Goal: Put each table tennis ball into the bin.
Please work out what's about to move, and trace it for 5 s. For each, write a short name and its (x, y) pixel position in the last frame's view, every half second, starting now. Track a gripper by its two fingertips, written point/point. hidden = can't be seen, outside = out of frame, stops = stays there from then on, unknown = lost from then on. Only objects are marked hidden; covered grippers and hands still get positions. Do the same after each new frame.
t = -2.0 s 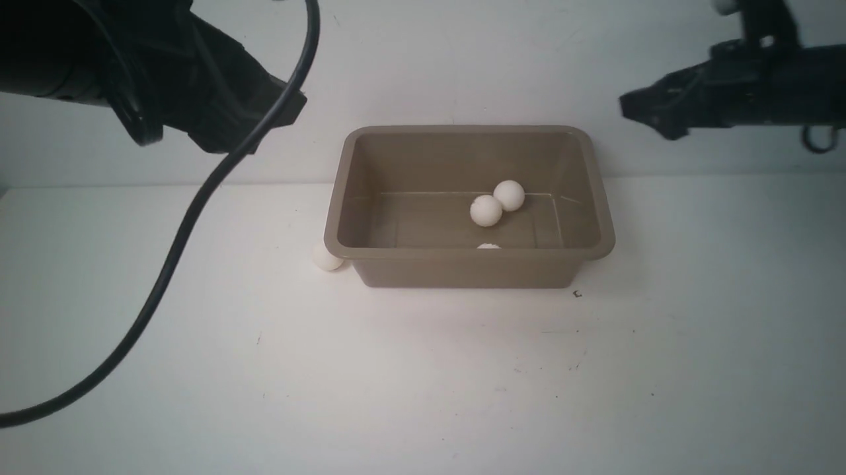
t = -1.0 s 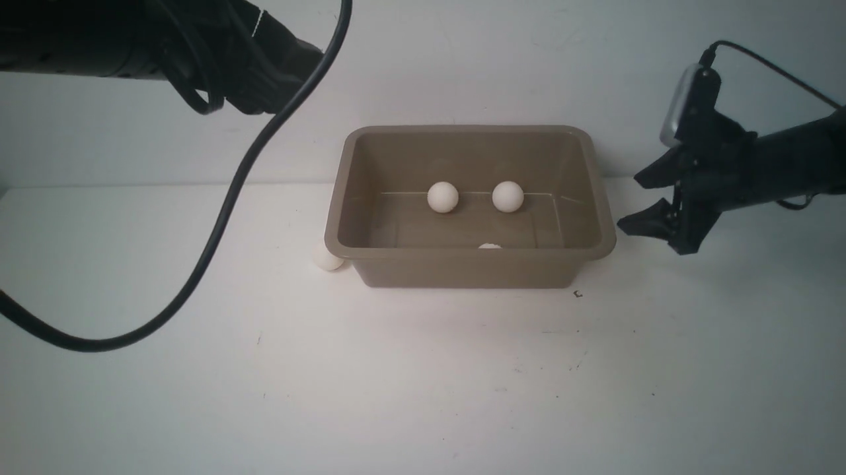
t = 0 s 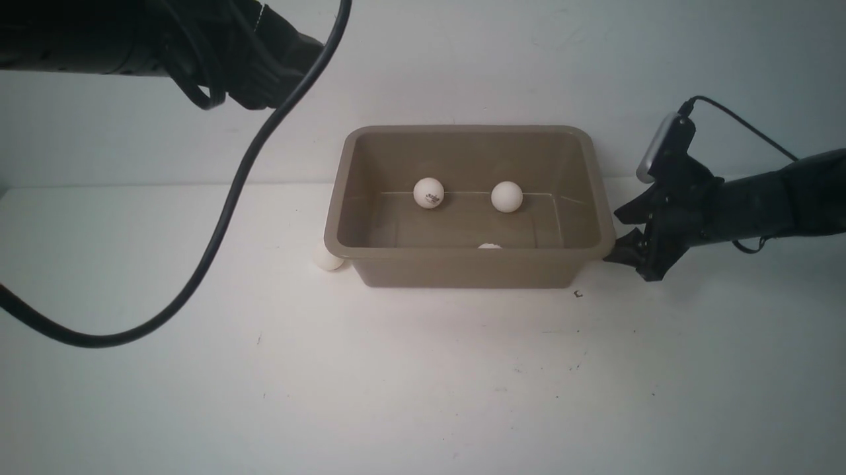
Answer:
white table tennis ball: hidden hidden hidden (642, 154) (525, 162) (520, 232) (511, 224) (502, 215) (488, 212) (478, 210) (477, 208)
white table tennis ball: (428, 193) (440, 197) stops
robot's right gripper: (598, 251)/(613, 220) (592, 244)/(610, 214) (593, 245)/(608, 223) (624, 167)/(640, 143) (511, 174)/(527, 147) (512, 184)/(535, 150) (635, 115)/(669, 87) (644, 174)/(668, 147) (622, 205)/(641, 175) (605, 199)/(622, 171) (588, 207)/(602, 181)

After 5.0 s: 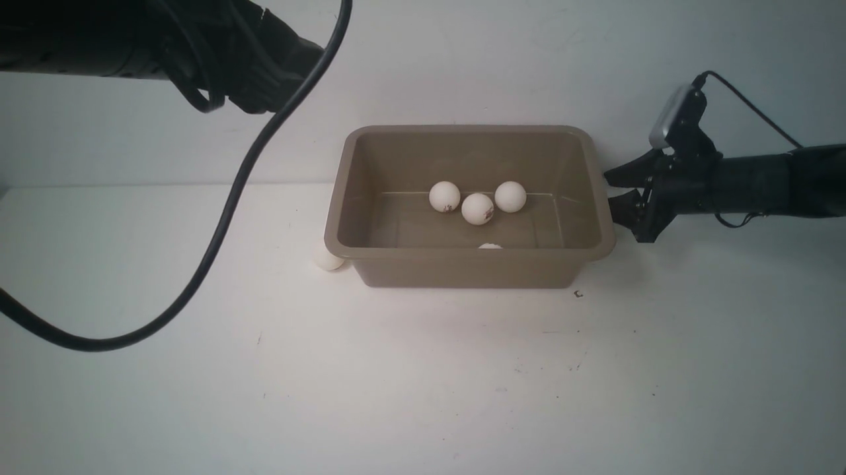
white table tennis ball: hidden hidden (608, 172) (572, 188) (527, 208) (496, 219) stops
robot's left gripper: (268, 26)/(318, 60) (268, 26)/(318, 60) (268, 28)/(319, 62) (268, 28)/(319, 62) (247, 71)/(291, 111) (204, 109)/(239, 149) (250, 186)/(272, 216) (282, 232)/(302, 257) (323, 233)/(342, 259) (317, 230)/(336, 257) (319, 227)/(339, 253)
robot's right gripper: (588, 207)/(602, 181) (565, 225)/(579, 199) (580, 199)/(595, 179) (602, 135)/(612, 115) (512, 170)/(530, 139) (544, 99)/(564, 66) (567, 109)/(585, 78) (569, 116)/(587, 85) (571, 122)/(588, 90) stops

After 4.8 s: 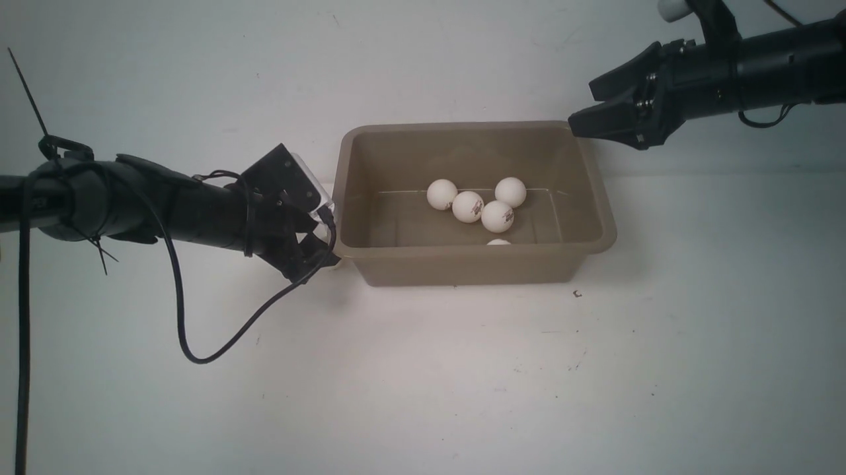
white table tennis ball: (333, 252) (336, 252) (339, 253) (340, 253) (340, 251) (335, 245) (316, 216) (319, 174) (375, 181) (416, 212) (458, 242)
robot's left gripper: (322, 228)/(341, 254) (321, 229)/(332, 243) (319, 192)/(319, 192) (313, 216)/(326, 253) (315, 231)/(336, 258) (335, 247)/(351, 263) (299, 212)/(314, 233) (331, 150)/(347, 173) (351, 159)/(376, 194) (270, 147)/(299, 173) (283, 198)/(310, 220)

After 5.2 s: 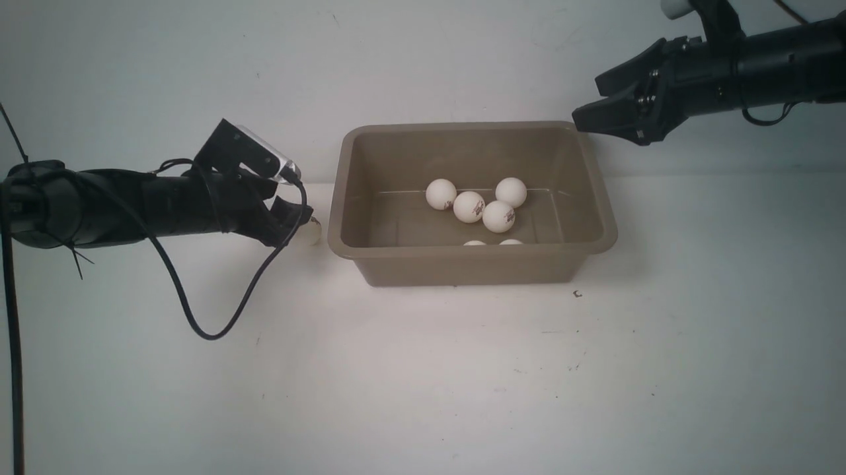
white table tennis ball: (307, 231) (296, 221) (286, 206) (328, 179) (396, 193) (391, 229) (388, 235) (384, 240) (387, 236) (390, 230) (391, 230)
robot's left gripper: (280, 191)/(309, 211) (286, 198)/(315, 218) (277, 208)/(296, 222) (300, 117)/(319, 135) (389, 177)/(409, 205) (337, 63)/(378, 90) outside/(333, 2) outside/(330, 1) stops
robot's right gripper: (575, 117)/(593, 88) (575, 117)/(594, 87) (576, 115)/(595, 87) (576, 115)/(595, 86) (574, 103)/(594, 76) (594, 39)/(622, 8) outside outside outside outside outside

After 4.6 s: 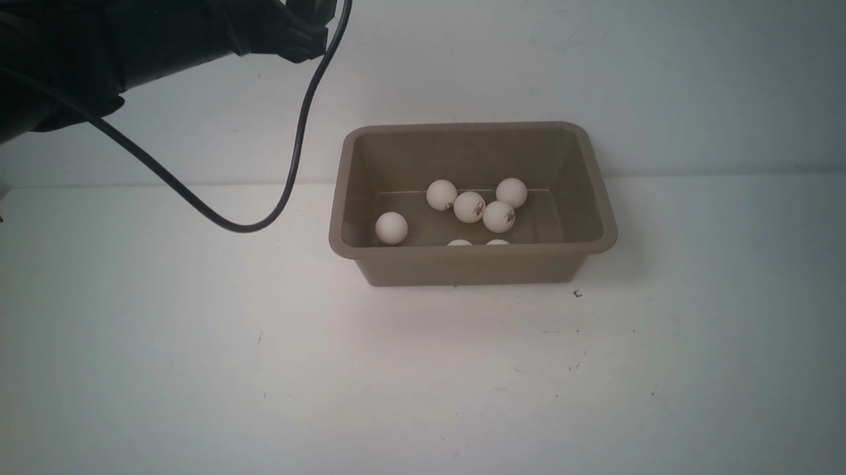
robot's left gripper: outside outside outside outside outside outside outside outside outside outside outside/(59, 393)
robot's right gripper: outside outside (785, 374)/outside (805, 334)/outside (808, 398)/outside (796, 422)/outside (788, 444)/(840, 410) (784, 454)/(836, 419) (784, 455)/(835, 420) (783, 459)/(834, 423) outside/(825, 448)

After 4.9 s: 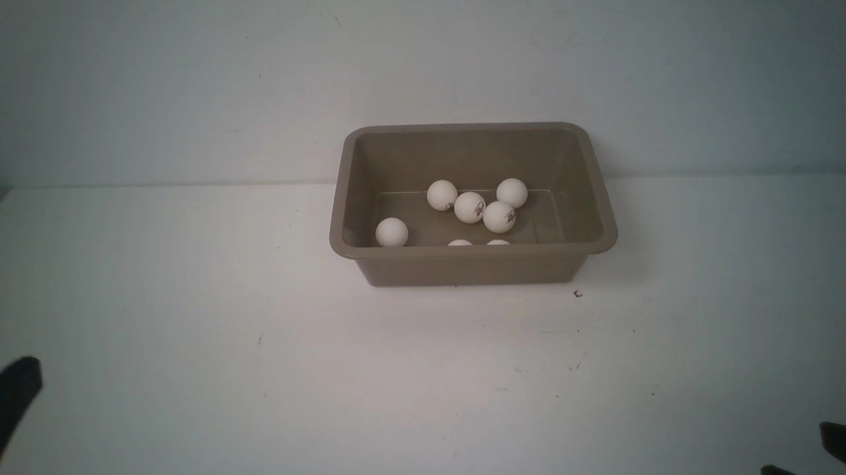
robot's left gripper: outside/(20, 365) (43, 443)/(117, 462) (53, 441)/(126, 458) (20, 461)/(97, 469) outside/(58, 473) outside stops

